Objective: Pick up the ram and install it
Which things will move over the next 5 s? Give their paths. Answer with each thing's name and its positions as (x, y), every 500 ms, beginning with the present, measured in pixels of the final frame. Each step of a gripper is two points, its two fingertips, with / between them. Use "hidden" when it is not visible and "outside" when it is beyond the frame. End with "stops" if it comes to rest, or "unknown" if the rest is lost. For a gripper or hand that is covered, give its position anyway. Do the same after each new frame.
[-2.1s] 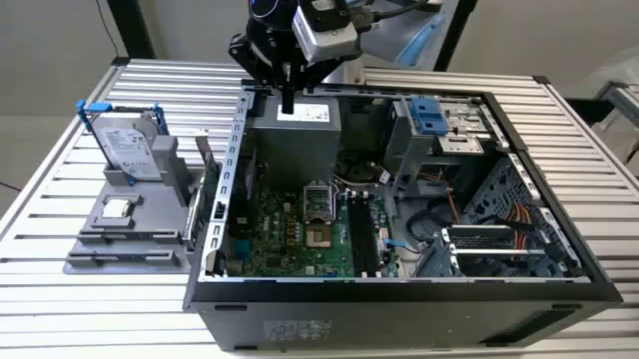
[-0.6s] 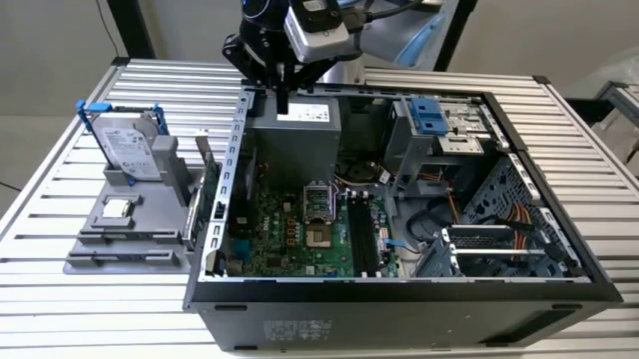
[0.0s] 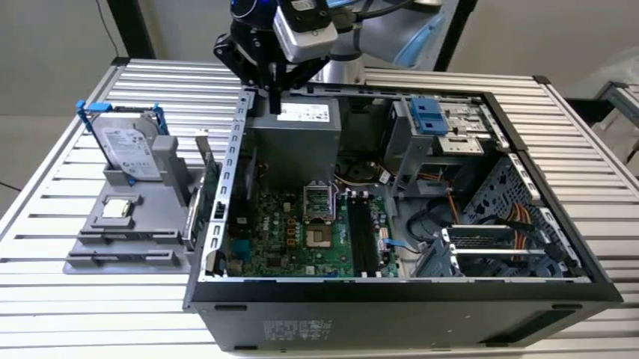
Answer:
gripper: (277, 110)/(277, 110) (271, 110)/(271, 110) (267, 110)/(267, 110) (263, 109)/(263, 109) (259, 109)/(259, 109) (254, 109)/(254, 109) (250, 109)/(250, 109) (246, 109)/(246, 109) (241, 109)/(241, 109) (236, 109)/(236, 109) (232, 109)/(232, 109)

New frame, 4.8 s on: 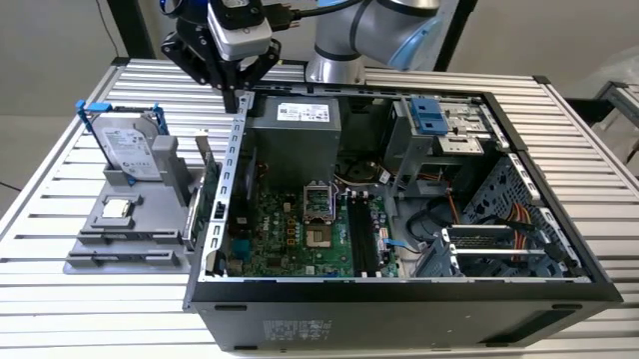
gripper: (233, 109)/(233, 109) (229, 109)/(229, 109) (225, 109)/(225, 109) (221, 109)/(221, 109) (217, 108)/(217, 108) (212, 108)/(212, 108) (208, 108)/(208, 108) (204, 108)/(204, 108) (200, 108)/(200, 108) (197, 108)/(197, 108) (194, 108)/(194, 108)

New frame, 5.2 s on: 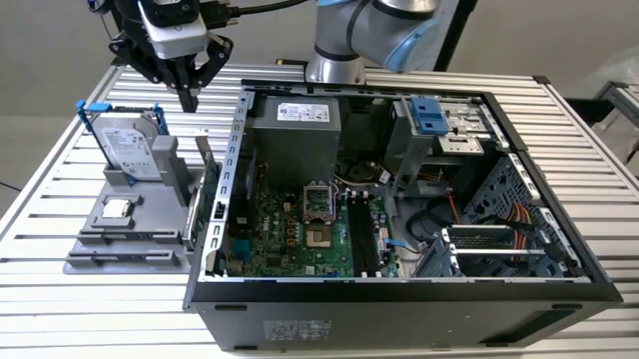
gripper: (192, 108)/(192, 108) (189, 108)/(189, 108) (186, 108)/(186, 108) (183, 108)/(183, 108) (180, 107)/(180, 107) (177, 107)/(177, 107) (174, 107)/(174, 107) (172, 107)/(172, 107) (168, 107)/(168, 107) (165, 107)/(165, 107) (162, 107)/(162, 107)

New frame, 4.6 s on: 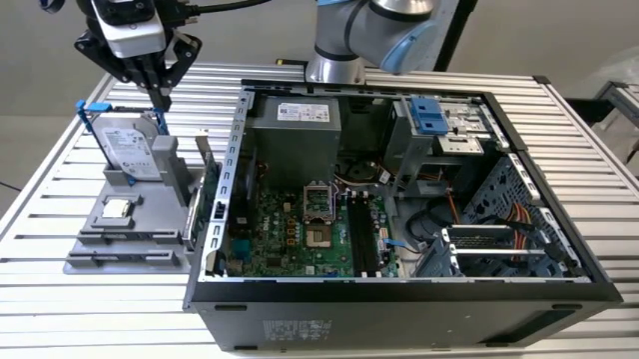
gripper: (165, 107)/(165, 107) (161, 107)/(161, 107) (158, 107)/(158, 107) (154, 107)/(154, 107) (151, 107)/(151, 107) (147, 107)/(147, 107) (143, 107)/(143, 107) (139, 107)/(139, 107) (136, 107)/(136, 107) (132, 107)/(132, 107) (128, 107)/(128, 107)

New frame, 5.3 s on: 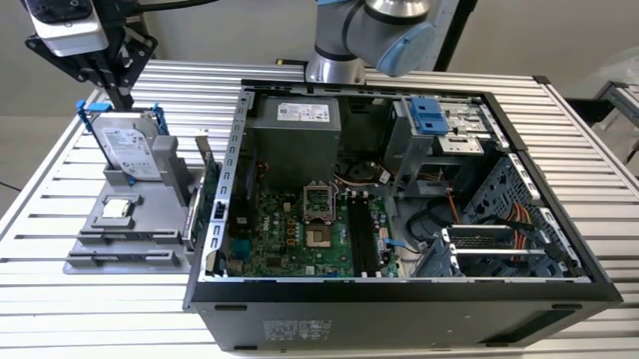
gripper: (126, 106)/(126, 106) (122, 106)/(122, 106) (118, 106)/(118, 106) (114, 106)/(114, 106) (109, 106)/(109, 106) (104, 106)/(104, 106) (100, 106)/(100, 106) stops

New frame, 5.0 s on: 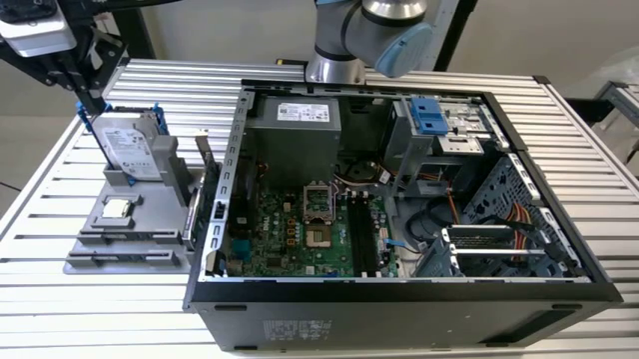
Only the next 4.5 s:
gripper: (97, 110)/(97, 110) (97, 111)/(97, 111) (96, 113)/(96, 113) (95, 115)/(95, 115) (94, 117)/(94, 117) (93, 118)/(93, 118) (92, 120)/(92, 120) (91, 122)/(91, 122) stops

